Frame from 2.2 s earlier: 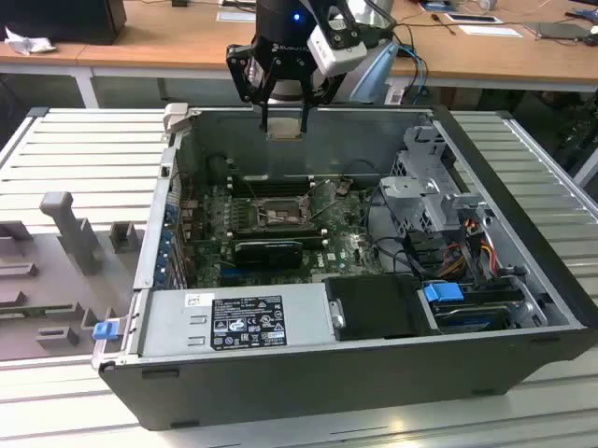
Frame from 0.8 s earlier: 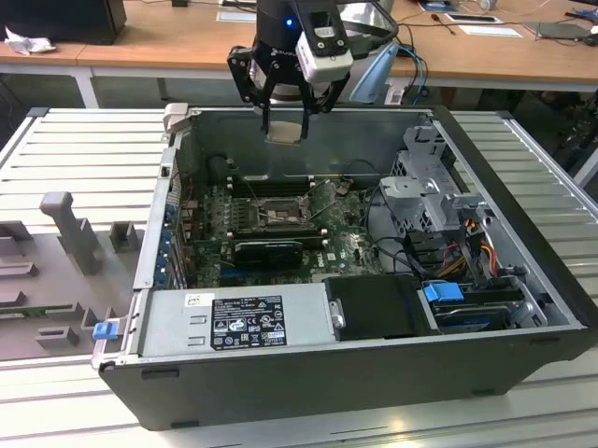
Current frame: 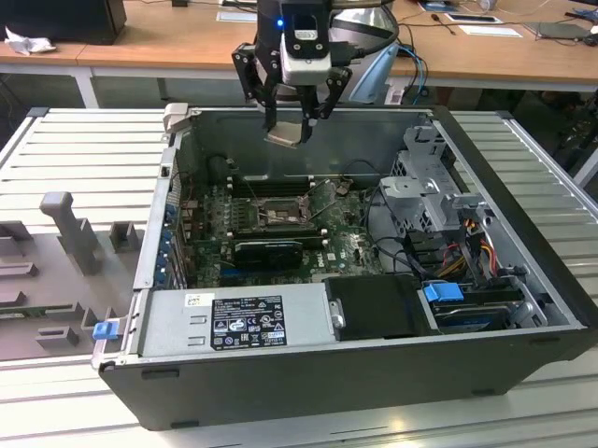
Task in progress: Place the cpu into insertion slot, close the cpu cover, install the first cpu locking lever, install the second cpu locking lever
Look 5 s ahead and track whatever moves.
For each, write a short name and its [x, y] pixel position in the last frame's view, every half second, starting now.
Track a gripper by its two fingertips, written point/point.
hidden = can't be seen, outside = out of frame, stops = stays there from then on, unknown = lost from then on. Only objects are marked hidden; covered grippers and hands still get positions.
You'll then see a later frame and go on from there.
square silver CPU chip: [286, 133] [287, 134] [288, 135] [288, 135] [289, 136] [290, 136] [290, 139] [290, 142] [291, 146] [290, 151] [290, 157]
gripper: [304, 140]/[273, 131] [304, 141]/[275, 131] [304, 142]/[277, 130] [304, 143]/[279, 130] [304, 145]/[281, 130] [304, 146]/[283, 130] [303, 149]/[286, 131] [302, 152]/[288, 134] [301, 157]/[290, 138] [299, 164]/[293, 144] [296, 172]/[292, 152]

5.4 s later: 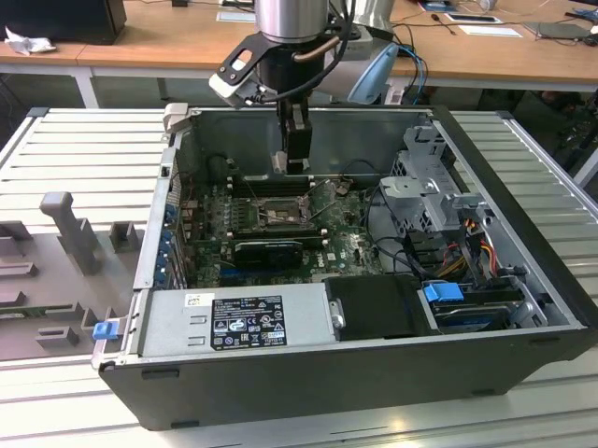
square silver CPU chip: [290, 161] [289, 169] [289, 172] [289, 175] [289, 179] [289, 184] [290, 190] [288, 193] [285, 197] [283, 203] [282, 205]
gripper: [294, 175]/[290, 155] [293, 182]/[290, 162] [293, 184]/[290, 165] [293, 186]/[289, 167] [293, 191]/[289, 171] [292, 198]/[288, 178] [292, 202]/[288, 183] [292, 205]/[289, 185] [289, 208]/[287, 189] [288, 214]/[285, 195] [286, 218]/[283, 200]

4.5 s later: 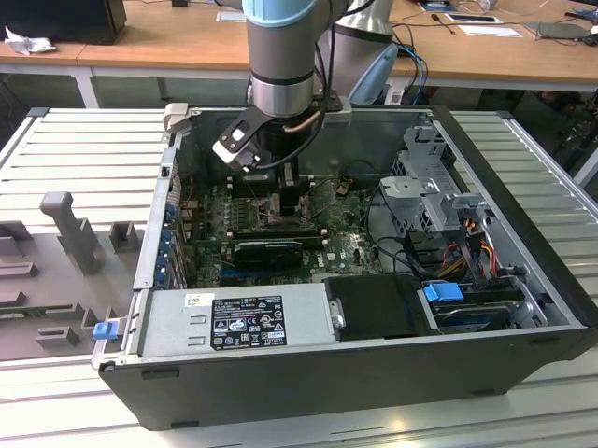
gripper: [288, 214]/[285, 195] [286, 218]/[283, 200] [285, 220]/[283, 201] [284, 221]/[283, 203] [284, 223]/[283, 205] [284, 224]/[283, 206] [284, 225]/[282, 203] [284, 224]/[282, 202] [284, 222]/[282, 201] [284, 220]/[283, 199] [284, 215]/[283, 207]

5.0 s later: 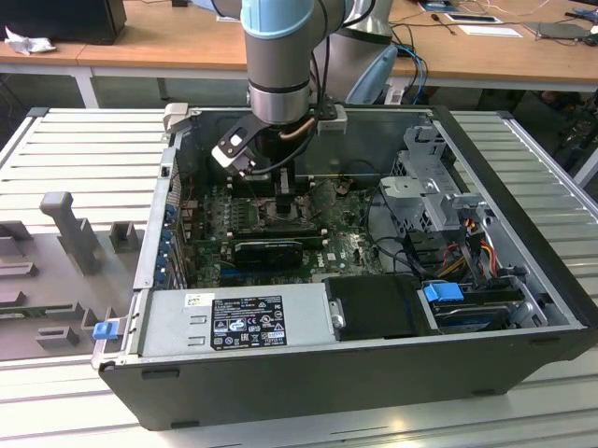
gripper: [284, 215]/[283, 207] [284, 210]/[284, 210] [284, 209]/[284, 208] [285, 208]/[285, 208] [288, 208]/[288, 208] [289, 204]/[289, 204] [292, 202]/[292, 202] [292, 196]/[292, 195] [294, 191]/[294, 191] [300, 191]/[300, 190] [302, 189]/[302, 189]

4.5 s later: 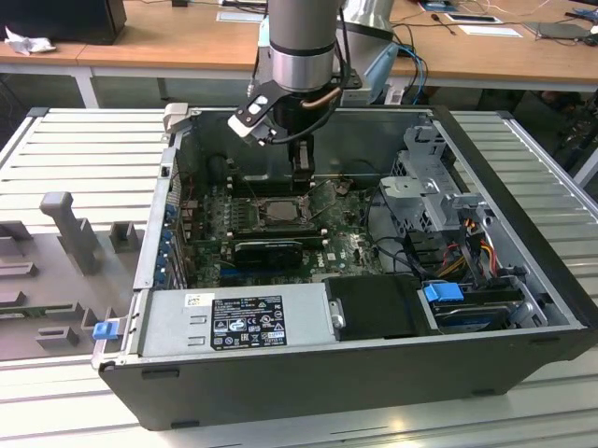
gripper: [300, 191]/[300, 190] [302, 189]/[302, 189] [306, 189]/[306, 189] [312, 189]/[312, 189] [319, 189]/[319, 188] [326, 189]/[326, 188] [332, 188]/[332, 188] [337, 188]/[337, 188] [343, 189]/[343, 188] [347, 190]/[347, 190] [347, 194]/[346, 194]

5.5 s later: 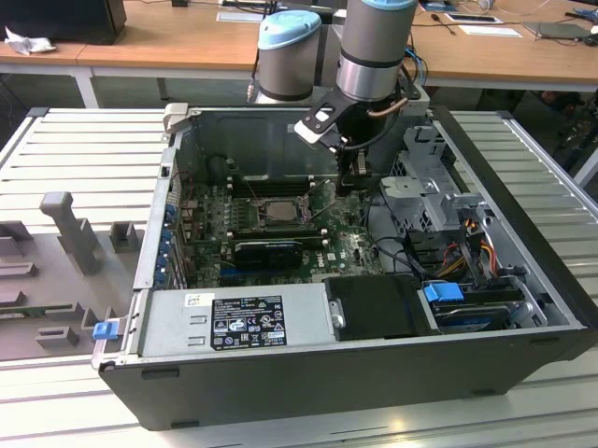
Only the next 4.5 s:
hinged metal CPU cover: [321, 199] [319, 198] [318, 197] [316, 197] [315, 196] [313, 195] [311, 194] stops
gripper: [343, 195]/[343, 194] [338, 195]/[338, 194] [335, 194]/[335, 194] [334, 195]/[334, 194] [333, 195]/[333, 194] [329, 195]/[329, 194] [327, 195]/[327, 194] [326, 195]/[326, 194] [324, 195]/[324, 194] [321, 195]/[321, 195]

